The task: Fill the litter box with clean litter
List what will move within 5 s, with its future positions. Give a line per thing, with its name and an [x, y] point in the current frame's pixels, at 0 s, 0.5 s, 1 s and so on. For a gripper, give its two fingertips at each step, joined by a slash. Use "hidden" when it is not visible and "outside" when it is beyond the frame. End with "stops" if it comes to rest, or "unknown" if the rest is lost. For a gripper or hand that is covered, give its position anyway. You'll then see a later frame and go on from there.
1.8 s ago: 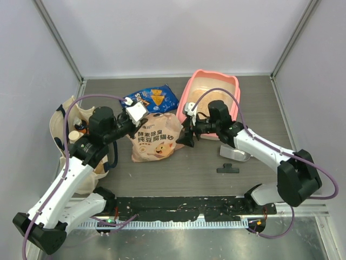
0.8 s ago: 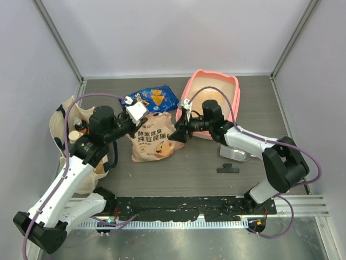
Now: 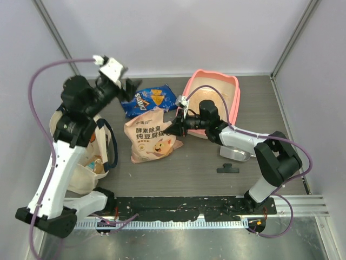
robot's left gripper: [129, 69]/[142, 79] [134, 93]/[134, 93] [146, 116]/[146, 116] [158, 120]/[158, 120] [163, 123]/[163, 123] [165, 125]/[165, 125] [163, 120]/[163, 120] [158, 117]/[159, 118] [133, 100]/[140, 106] [125, 119]/[136, 129] [128, 120]/[139, 128]
robot's right gripper: [164, 131]/[165, 130] [165, 132]/[165, 131] [165, 132]/[165, 131] [164, 132]/[164, 131] [164, 133]/[164, 131] [164, 133]/[165, 124] [159, 132]/[159, 125] [157, 128]/[157, 128] [160, 124]/[160, 124] [164, 126]/[164, 126] [168, 125]/[168, 125]

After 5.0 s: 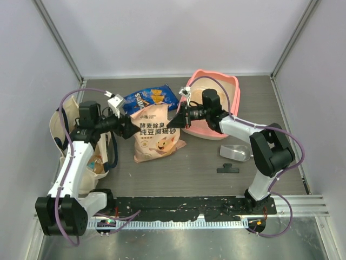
peach cat litter bag: [156, 134] [157, 134] [158, 135] [160, 134] [164, 133] [166, 133] [166, 133] [167, 133] [169, 134] [172, 134] [173, 134]
robot's left gripper: [130, 120]/[140, 128] [141, 128]/[142, 128] [142, 132]/[142, 132] [144, 132]/[144, 132] [144, 132]/[150, 134] [149, 123]/[156, 126] [157, 131]/[158, 132] [159, 131]/[159, 131] [159, 133]/[159, 133] [153, 127]/[153, 126] [160, 129]/[162, 127]
robot's right gripper: [168, 125]/[168, 125] [170, 125]/[170, 125] [172, 128]/[172, 128] [174, 128]/[174, 128] [179, 126]/[179, 126] [180, 127]/[180, 127] [180, 128]/[180, 128] [181, 129]/[181, 129] [182, 131]/[182, 131] [187, 129]/[187, 129] [188, 130]/[188, 130]

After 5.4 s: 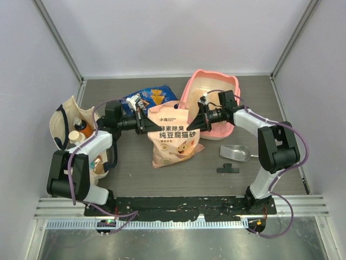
robot's left gripper: [160, 128]/[160, 128] [160, 133]/[160, 133] [159, 133]/[159, 133] [149, 114]/[155, 121] [172, 123]/[169, 143] [177, 128]/[172, 147] [178, 128]/[177, 145] [146, 108]/[162, 119] [149, 125]/[162, 127] [157, 127]/[160, 127] [157, 127]/[157, 127]

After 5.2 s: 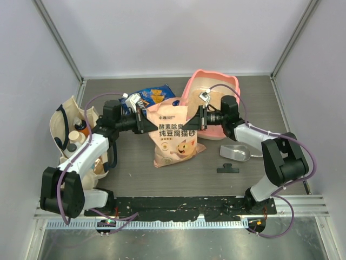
peach cat litter bag: [172, 133] [172, 135] [173, 139] [176, 139] [177, 139] [177, 142] [178, 145] [179, 148] stops
robot's left gripper: [157, 127]/[157, 127] [155, 131]/[155, 131] [155, 135]/[155, 135] [152, 137]/[153, 133] [158, 125]/[162, 141] [173, 123]/[171, 142] [177, 132]/[175, 147] [179, 140]/[178, 144] [179, 144]/[179, 145] stops
robot's right gripper: [182, 128]/[182, 128] [183, 131]/[183, 131] [184, 133]/[184, 133] [186, 133]/[186, 133] [187, 132]/[187, 132] [186, 132]/[186, 132] [186, 132]/[186, 132] [187, 130]/[187, 132] [202, 105]/[205, 107] [199, 140]/[198, 127] [194, 144]/[190, 129]

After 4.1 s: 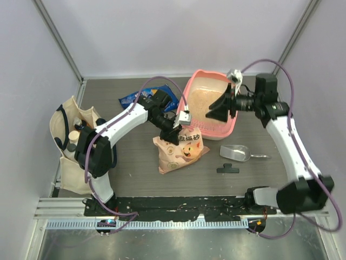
robot's left gripper: [179, 144]/[179, 145] [179, 144]/[179, 145] [179, 144]/[179, 145] [179, 144]/[179, 145] [177, 142]/[177, 144] [170, 146]/[170, 147] [165, 145]/[165, 145] [179, 132]/[181, 141] [190, 136]/[190, 136] [188, 136]/[188, 136] [178, 139]/[178, 139]
robot's right gripper: [206, 115]/[209, 107] [197, 145]/[195, 132] [193, 145]/[187, 131] [190, 147]/[183, 135] [189, 142]/[185, 134] [189, 139]/[189, 139] [188, 140]/[188, 140] [190, 138]/[190, 138] [192, 138]/[192, 138] [204, 130]/[203, 123] [196, 137]/[195, 128]

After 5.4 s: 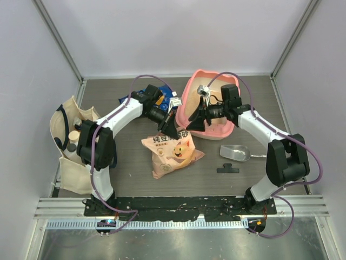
black bag clip: [228, 169] [228, 169] [228, 169] [228, 169] [228, 169] [228, 169] [228, 169] [228, 169] [228, 169] [226, 165] [220, 155]
robot's right gripper: [186, 129]/[188, 120] [184, 135]/[184, 130] [186, 136]/[186, 136] [189, 136]/[189, 136] [209, 134]/[211, 128] [233, 178]/[234, 169] [234, 174]/[234, 164] [233, 170]/[234, 159] [230, 172]/[230, 162] [230, 170]/[230, 170] [222, 147]/[222, 147]

